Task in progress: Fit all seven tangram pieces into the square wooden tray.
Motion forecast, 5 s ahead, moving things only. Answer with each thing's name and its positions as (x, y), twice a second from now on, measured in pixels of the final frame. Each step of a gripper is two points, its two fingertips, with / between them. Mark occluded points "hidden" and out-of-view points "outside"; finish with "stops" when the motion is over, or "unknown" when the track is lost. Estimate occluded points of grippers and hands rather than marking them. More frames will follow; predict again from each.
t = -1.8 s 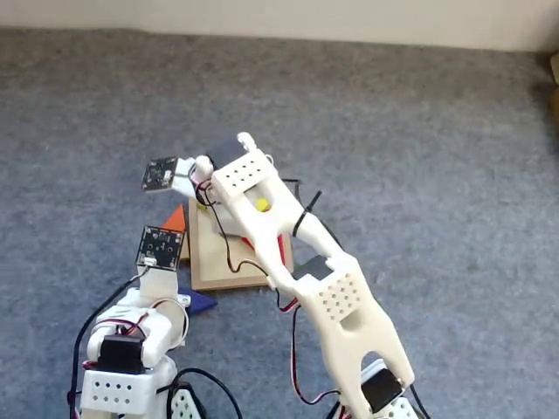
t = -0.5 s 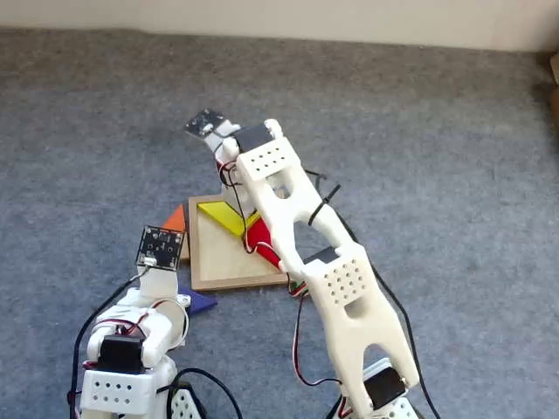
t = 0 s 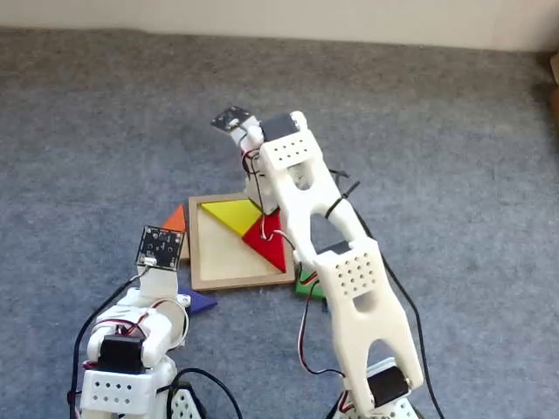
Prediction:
green square: (311, 282) (311, 282) (311, 282) (311, 282) hidden hidden hidden hidden (306, 273) (265, 243) hidden
right gripper: (265, 212)/(275, 200) (267, 197)/(279, 185) (283, 218)/(298, 201) (301, 266)/(318, 249) (295, 297)/(314, 272) (295, 298)/(317, 271) (298, 295)/(319, 271) (300, 293)/(321, 271) (297, 284)/(315, 263) (257, 253)/(275, 232) (246, 259)/(265, 238)

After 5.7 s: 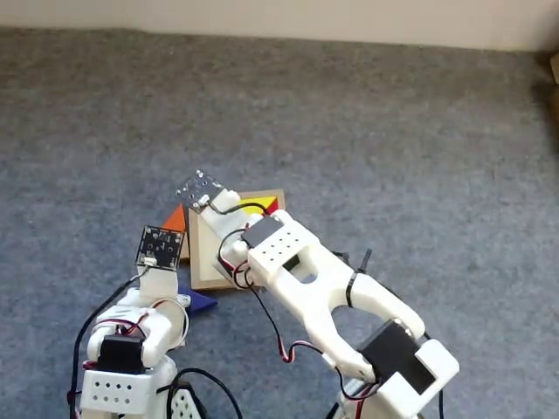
right gripper: (231, 267)/(251, 247) (239, 266)/(262, 243) (298, 249)/(325, 232) (319, 268)/(344, 251) (339, 286)/(362, 269) (328, 313)/(346, 288) (318, 297)/(341, 280) (318, 290)/(342, 275) (317, 295)/(341, 278) (319, 298)/(341, 282) (323, 299)/(341, 285)

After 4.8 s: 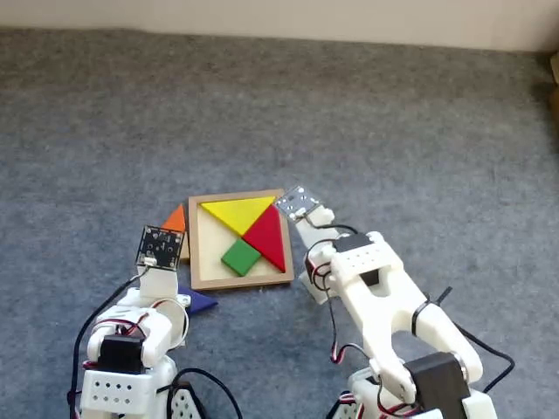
right gripper: (321, 299)/(341, 285) (326, 298)/(341, 285) (308, 281)/(322, 267) (273, 277)/(286, 261) (259, 277)/(271, 260) (259, 278)/(272, 259) (270, 275)/(284, 258) (290, 271)/(307, 252) (316, 262)/(342, 250) (326, 261)/(363, 260) (341, 269)/(381, 274)

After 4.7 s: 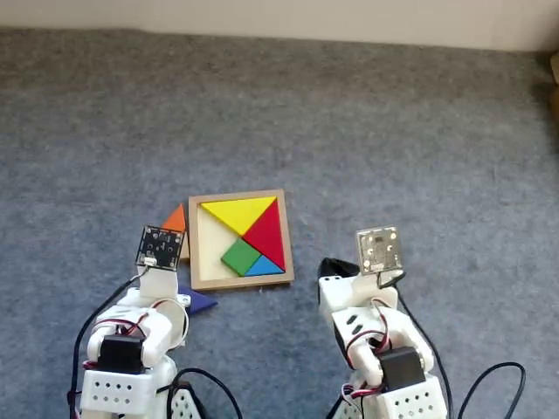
small tan triangle: (178, 251) (178, 251) (178, 251) (178, 251) (178, 251) (178, 251) (178, 251) hidden hidden (172, 238) (173, 238)
orange parallelogram: (171, 230) (171, 230) (171, 230) (171, 230) (171, 230) (171, 230) (171, 230) hidden hidden (163, 221) (163, 220)
left gripper: (157, 288)/(166, 290) (157, 288)/(166, 290) (141, 285)/(150, 286) (125, 282)/(135, 283) (109, 279)/(119, 279) (123, 268)/(133, 270) (137, 258)/(148, 261) (155, 249)/(167, 256) (166, 241)/(180, 251) (165, 231)/(184, 246) (165, 231)/(186, 251)
right gripper: (326, 263)/(367, 266) (351, 272)/(390, 279) (351, 281)/(388, 286) (351, 290)/(386, 292) (351, 299)/(384, 299) stops

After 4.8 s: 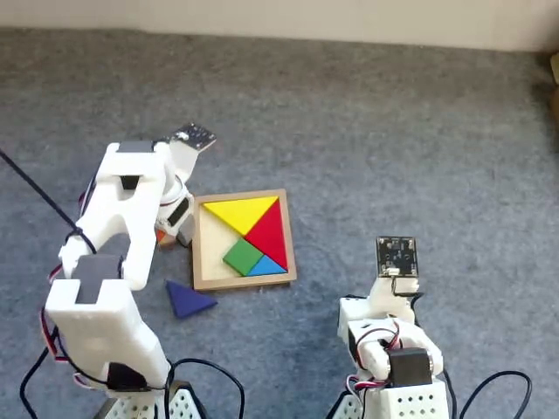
small tan triangle: (172, 237) (174, 239) (175, 239) (176, 239) (181, 234) hidden (188, 222) (180, 220) (178, 218) (182, 220) (183, 221)
orange parallelogram: (163, 220) hidden hidden hidden hidden hidden (169, 210) (164, 210) (158, 210) hidden hidden
large yellow triangle: (242, 212) (243, 212) (245, 212) (249, 210) (253, 210) stops
large red triangle: (270, 236) (272, 235) (274, 235) (276, 235) (280, 235) stops
left gripper: (163, 227)/(185, 245) (168, 237)/(188, 258) (169, 237)/(190, 259) (169, 232)/(192, 256) (175, 231)/(191, 251) (178, 225)/(198, 241) (177, 215)/(202, 227) (169, 210)/(195, 220) (170, 212)/(198, 226) (176, 215)/(199, 229) (178, 217)/(198, 229)

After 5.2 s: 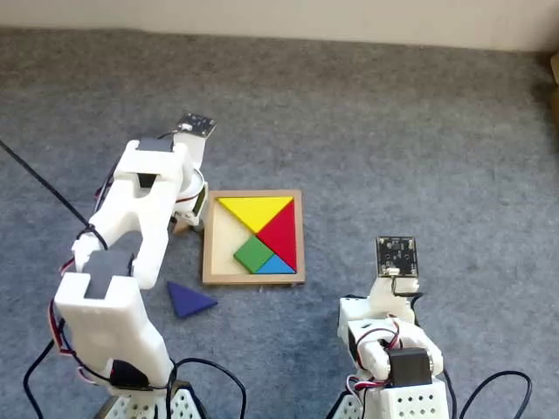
small tan triangle: (183, 222) (203, 227) (220, 231) (229, 234) (231, 234) hidden (231, 234) (236, 233) (240, 233) stops
left gripper: (178, 218)/(197, 230) (199, 224)/(218, 235) (216, 228)/(236, 239) (223, 230)/(249, 238) (228, 233)/(261, 239) (240, 238)/(273, 246) (227, 227)/(260, 233) (215, 234)/(240, 239) (218, 242)/(235, 248) (206, 233)/(227, 239) (183, 219)/(212, 223)

